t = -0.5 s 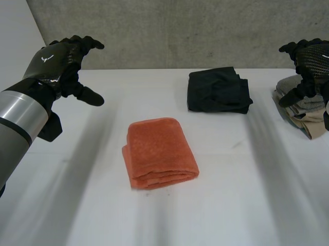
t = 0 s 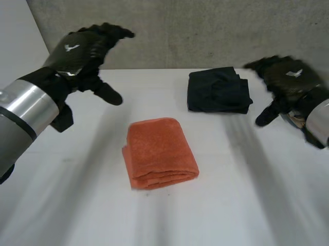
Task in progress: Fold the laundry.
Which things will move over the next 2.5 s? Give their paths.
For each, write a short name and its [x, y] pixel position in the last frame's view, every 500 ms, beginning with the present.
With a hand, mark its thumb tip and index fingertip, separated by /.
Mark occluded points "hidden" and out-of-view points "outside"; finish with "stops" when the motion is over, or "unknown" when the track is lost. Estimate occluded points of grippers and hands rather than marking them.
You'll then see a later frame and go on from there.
orange towel: [160, 153] [160, 153] [160, 153] [204, 124] [258, 88] [302, 59]
left robot hand: [120, 102]/[134, 35] [167, 119]/[202, 59] [177, 124]/[215, 66] [174, 120]/[210, 62] [170, 114]/[205, 55] [167, 110]/[201, 50]
right robot hand: [258, 123]/[244, 67] [190, 177]/[168, 130] [177, 186]/[153, 145] [222, 151]/[204, 114] [278, 106]/[268, 74] [323, 71]/[320, 43]

